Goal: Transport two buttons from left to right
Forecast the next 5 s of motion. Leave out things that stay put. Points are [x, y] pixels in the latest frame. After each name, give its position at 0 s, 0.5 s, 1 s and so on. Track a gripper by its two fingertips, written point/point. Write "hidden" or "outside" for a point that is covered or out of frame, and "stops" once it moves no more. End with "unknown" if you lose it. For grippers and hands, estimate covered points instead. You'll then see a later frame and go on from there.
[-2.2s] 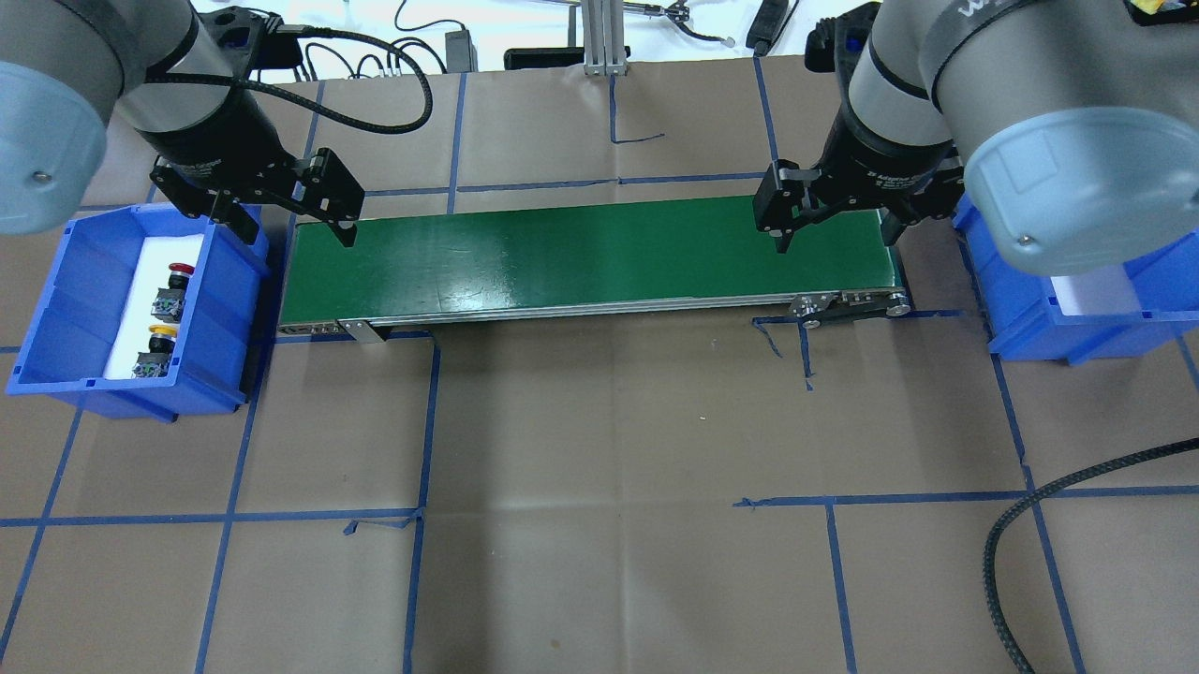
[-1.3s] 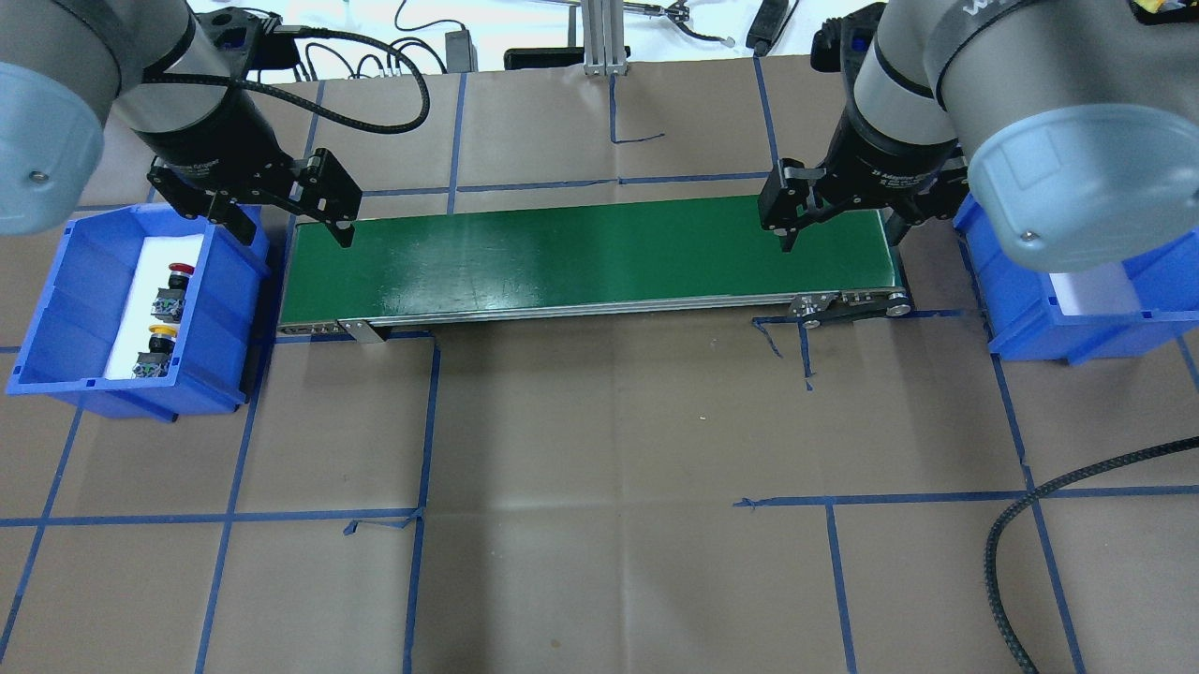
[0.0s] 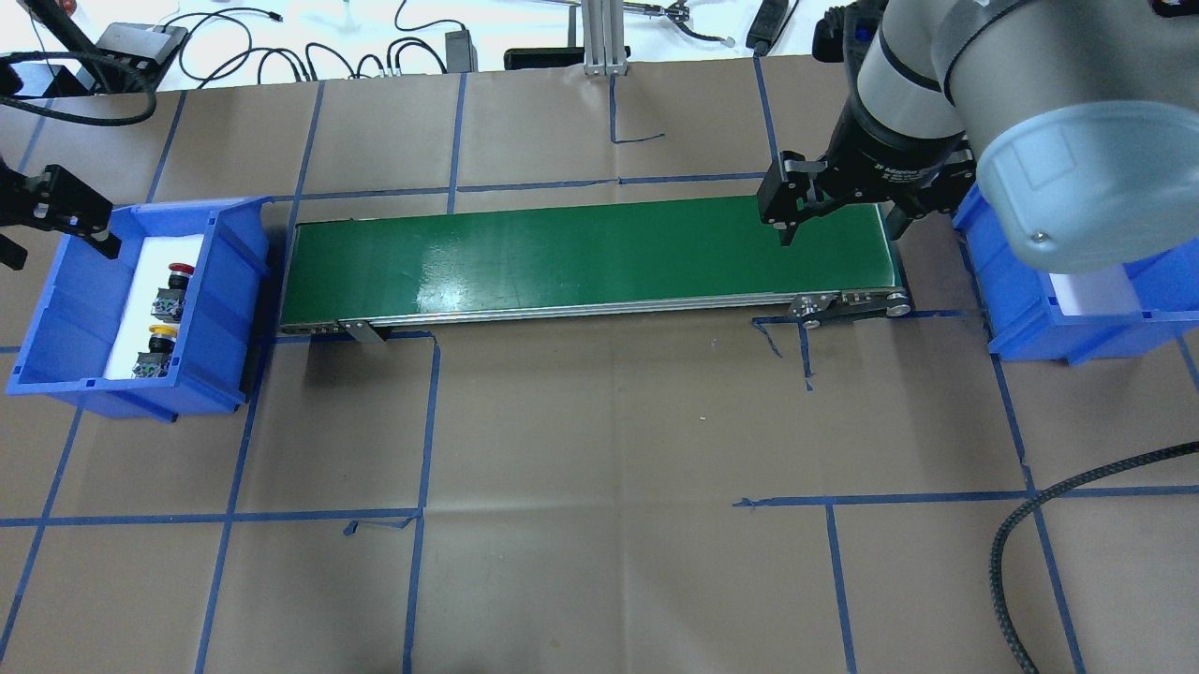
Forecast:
yellow-capped push button: [157, 350] [157, 350] [157, 350] [157, 350] [157, 350] [156, 350] [148, 347] [113, 323] [76, 279] [144, 234] [268, 238]
robot's left gripper: [39, 252]/[129, 242] outside/[72, 273] [42, 313]/[116, 306] [94, 329]/[160, 325] [128, 356]/[191, 353] [135, 359]/[190, 356] [146, 353]/[173, 351] [115, 328]/[144, 327] [46, 283]/[77, 280] [111, 243]/[142, 239] [272, 235]/[302, 227]

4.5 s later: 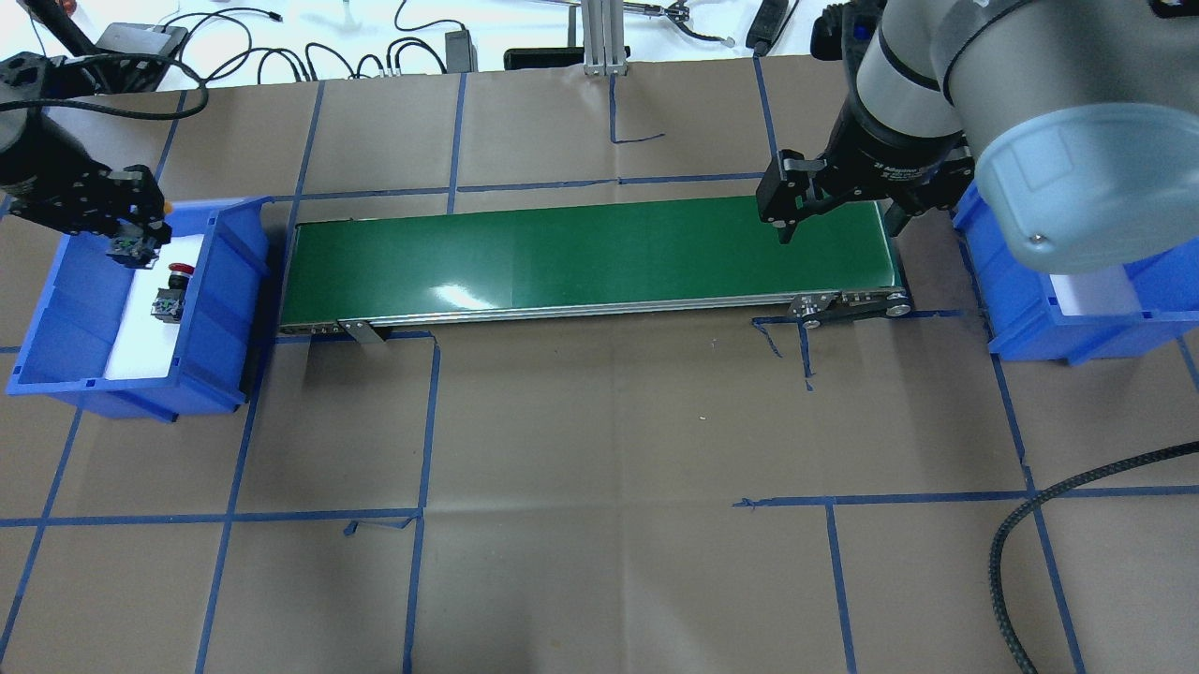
yellow-capped push button: [141, 234] [265, 238] [384, 242] [396, 255] [409, 258] [425, 257] [439, 256] [458, 254] [479, 252] [496, 252] [513, 251]
robot's left gripper: [107, 245]/[138, 240] [267, 234]/[298, 227] [368, 246]/[396, 239] [381, 265]/[407, 259] [356, 252]/[412, 238] [306, 221]/[380, 201] [254, 201]/[335, 183] [114, 209]/[193, 199] [27, 255]/[101, 248] [79, 258]/[147, 252] [113, 264]/[176, 261]

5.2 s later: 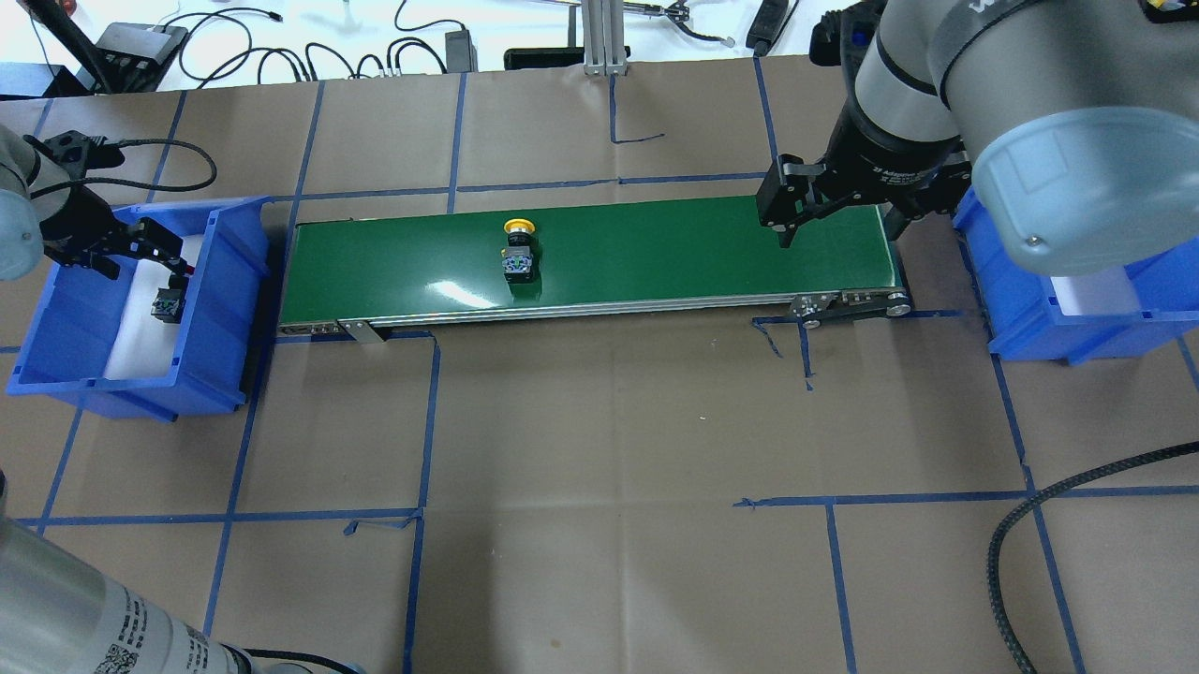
yellow-capped push button: [519, 251] [534, 250] [548, 248] [569, 247] [589, 245] [597, 245] [622, 244] [635, 242] [653, 241] [678, 240] [695, 239]
red-capped push button: [172, 292] [172, 292] [171, 292] [163, 285] [119, 263] [86, 251] [206, 227] [277, 221] [332, 241] [356, 256] [372, 258]
robot's left gripper: [113, 270]/[176, 266] [137, 292]/[196, 287] [147, 290]/[191, 287] [148, 282]/[175, 280] [109, 261]/[138, 259] [64, 245]/[96, 243] [160, 227]/[193, 224] [282, 229]/[314, 224] [324, 243]/[353, 239] [335, 256]/[363, 252] [302, 229]/[366, 220]
robot's right gripper: [787, 237]/[885, 232] [787, 237]/[884, 232] [786, 238]/[884, 232] [786, 238]/[883, 232] [787, 237]/[885, 231] [787, 239]/[883, 234] [775, 197]/[867, 193] [758, 191]/[843, 187] [747, 186]/[827, 183] [740, 179]/[818, 181] [732, 184]/[805, 193]

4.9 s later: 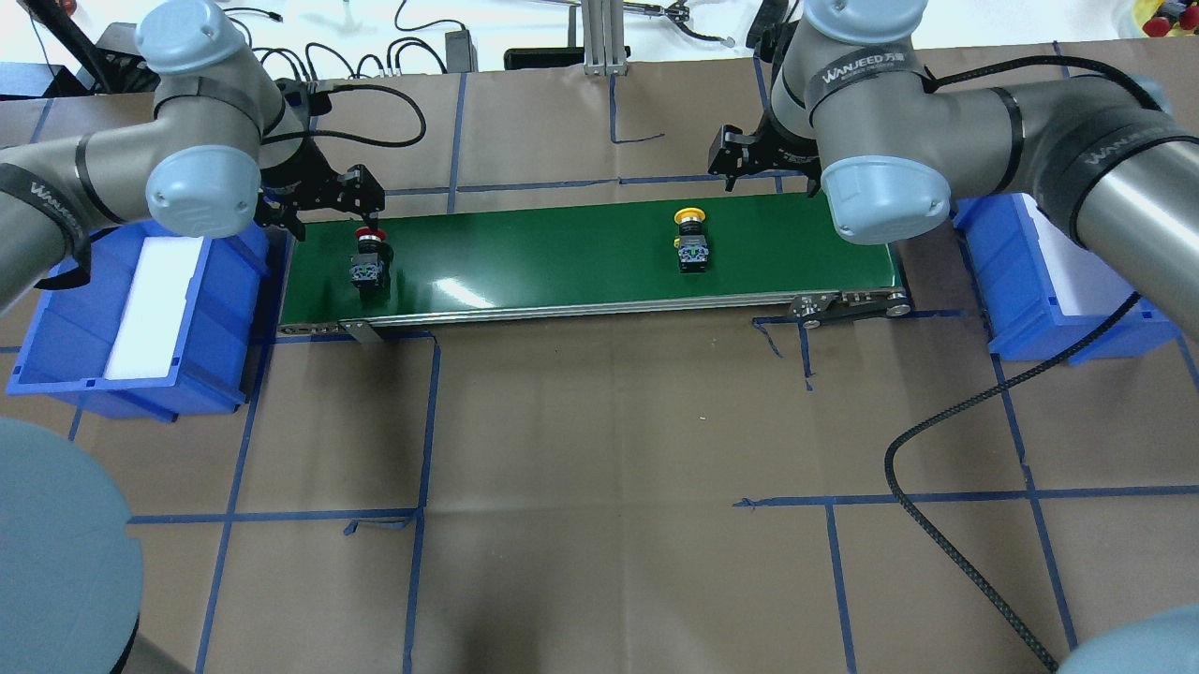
yellow-capped push button: [691, 240] [709, 238] [726, 238] [743, 236] [758, 236] [775, 220] [952, 178] [1136, 176] [1116, 229] [1100, 253] [1085, 273]
red-capped push button: [369, 258] [386, 257] [403, 257] [419, 257] [432, 257] [449, 255] [466, 253] [479, 253] [495, 251] [508, 250] [521, 249]
robot's left gripper: [310, 240]/[369, 232] [276, 201]/[351, 190] [242, 212]/[330, 200] [240, 229]/[331, 216] [241, 236]/[332, 222] [261, 233]/[352, 221] [264, 221]/[355, 213] [257, 221]/[348, 213] stops
robot's right gripper: [734, 181]/[808, 189] [715, 191]/[784, 206] [700, 206]/[766, 223] [703, 235]/[768, 250] [731, 242]/[784, 247] [759, 230]/[790, 230] [913, 182]/[950, 180] [1110, 186]/[1149, 180] [1098, 241]/[1132, 236] [1072, 282]/[1103, 278] [1062, 297]/[1093, 294]

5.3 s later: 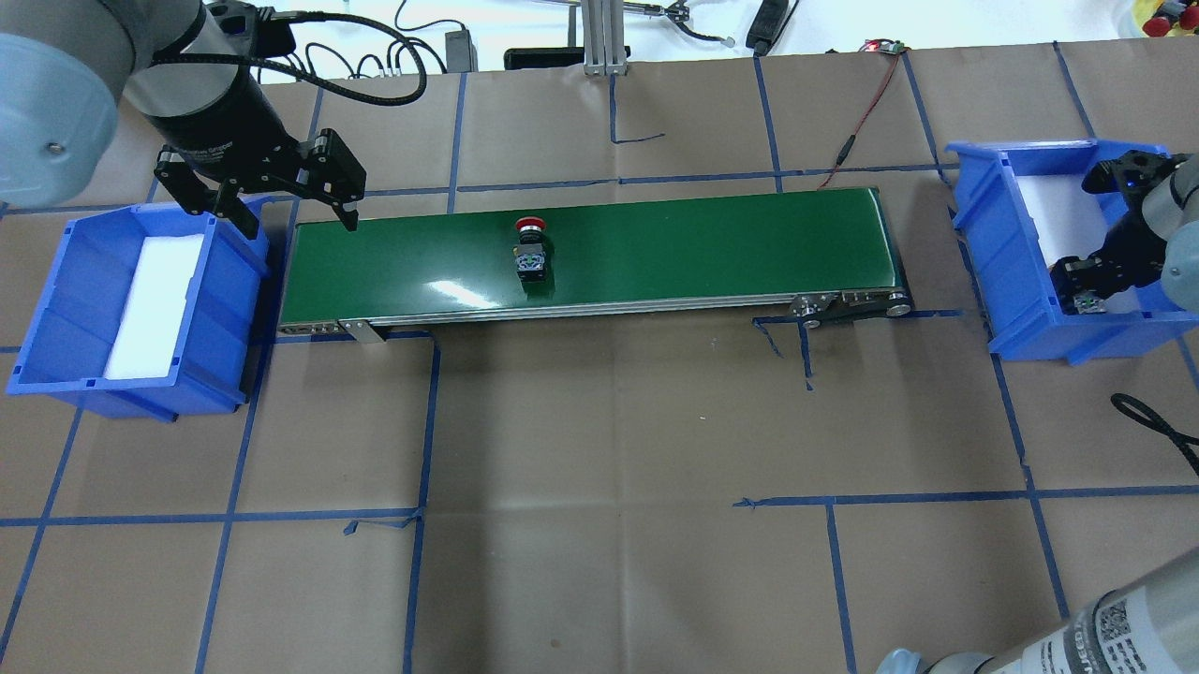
red-capped push button: [530, 249] [546, 247] [564, 247] [576, 245] [591, 245] [603, 244] [615, 244] [634, 241] [648, 241] [665, 239] [681, 238]
robot's right gripper: [1052, 297]/[1101, 292] [1078, 259]/[1154, 250] [1107, 163]/[1197, 155] [990, 131]/[1078, 129] [893, 139]/[987, 130] [837, 144]/[925, 139] [809, 161]/[890, 160] [788, 169]/[865, 173] [749, 169]/[822, 175] [742, 172]/[813, 178] [742, 181]/[813, 187]

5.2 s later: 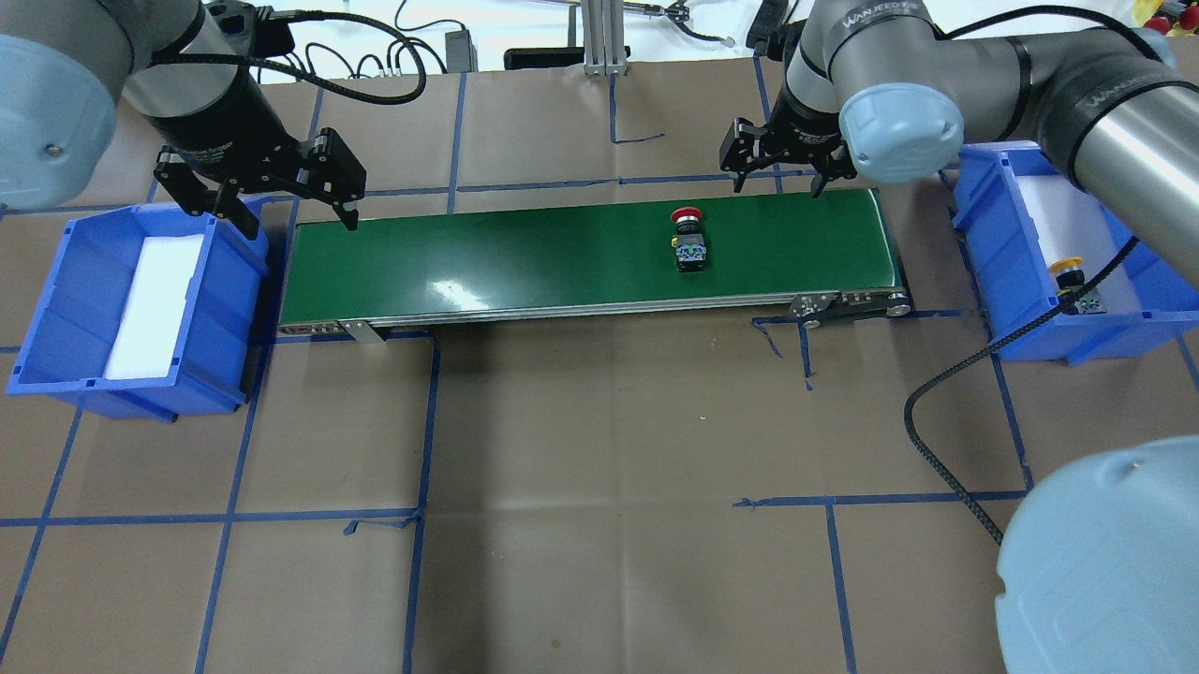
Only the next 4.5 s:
red-capped push button: [688, 238] [702, 238] [723, 237] [737, 235] [787, 223] [915, 193] [1043, 163] [1090, 169] [1074, 198] [1058, 219]
robot's right gripper: [741, 184]/[812, 190] [727, 204]/[796, 208] [700, 227]/[768, 228] [703, 241]/[765, 241] [749, 232]/[780, 230] [877, 184]/[912, 182] [1070, 155]/[1107, 151] [1077, 183]/[1110, 178] [1053, 210]/[1082, 205] [1042, 228]/[1069, 224]

